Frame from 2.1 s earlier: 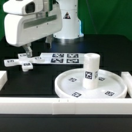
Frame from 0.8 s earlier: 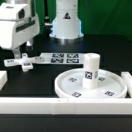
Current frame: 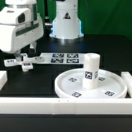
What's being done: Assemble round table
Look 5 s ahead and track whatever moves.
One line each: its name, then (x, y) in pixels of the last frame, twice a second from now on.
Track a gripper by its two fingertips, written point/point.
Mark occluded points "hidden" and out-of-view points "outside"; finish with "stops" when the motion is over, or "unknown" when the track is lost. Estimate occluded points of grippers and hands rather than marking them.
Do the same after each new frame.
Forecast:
white cross-shaped table base: (25, 61) (25, 61) (25, 61) (25, 61) (25, 61) (25, 61) (33, 53) (53, 43) (65, 38) (71, 37) (84, 37)
gripper: (20, 60)/(30, 54) (20, 62)/(30, 55) (18, 63)/(29, 56) (19, 64)/(29, 57) (19, 66)/(29, 59) (20, 65)/(27, 60) (29, 57)/(37, 52) (54, 44)/(62, 39) (59, 42)/(70, 36) (62, 41)/(73, 36) (91, 41)/(100, 35)

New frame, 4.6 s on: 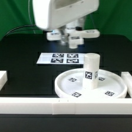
white cross-shaped table base: (73, 36) (86, 37) (92, 39) (89, 42) (90, 46) (91, 49) stops
gripper: (69, 40)/(79, 34) (90, 42)/(100, 35) (85, 43)/(93, 38) (85, 46)/(93, 41) (87, 50)/(95, 44) (87, 54)/(94, 48) (87, 55)/(94, 49) (87, 55)/(94, 49) (85, 54)/(98, 49) (84, 53)/(100, 51) (84, 52)/(100, 52)

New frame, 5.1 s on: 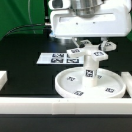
gripper: (84, 52)/(100, 52) (86, 51)/(97, 54) (89, 50)/(95, 55) (89, 44)/(98, 50) (90, 40)/(100, 45) (89, 42)/(113, 43) (88, 44)/(113, 41) (89, 45)/(111, 39) (91, 47)/(105, 39) (97, 47)/(98, 39) (98, 47)/(91, 40)

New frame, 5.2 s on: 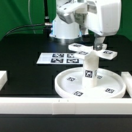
white cross-shaped table base: (92, 51) (92, 51) (92, 51) (90, 51) (87, 51) (89, 51) (90, 51) (90, 52) (91, 52) stops
white round tabletop with leg: (90, 79) (90, 79) (90, 79) (89, 79) (86, 80) (88, 80) (89, 80) (90, 80) stops
gripper: (96, 49)/(86, 42) (94, 52)/(87, 44) (94, 54)/(87, 46) (93, 57)/(87, 48) (88, 55)/(84, 49) (84, 56)/(87, 50) (84, 55)/(95, 51) (83, 55)/(97, 51) (83, 54)/(100, 53) (84, 53)/(99, 54) (87, 52)/(96, 55)

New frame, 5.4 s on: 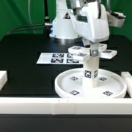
gripper: (89, 52)/(94, 55) (91, 52)/(92, 55) (92, 45)/(96, 49) (94, 42)/(98, 46) (94, 41)/(112, 42) (90, 43)/(114, 41) (88, 46)/(115, 42) (88, 47)/(112, 41) (90, 51)/(106, 43) (93, 51)/(99, 44) (93, 54)/(92, 46)

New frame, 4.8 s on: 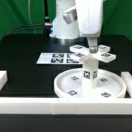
gripper: (94, 52)/(95, 45) (92, 54)/(90, 47) (91, 53)/(89, 46) (92, 56)/(90, 48) (91, 59)/(90, 51) (91, 59)/(90, 52) (89, 59)/(91, 52) (87, 58)/(96, 53) (85, 58)/(98, 54) (83, 57)/(100, 55) (84, 56)/(100, 56)

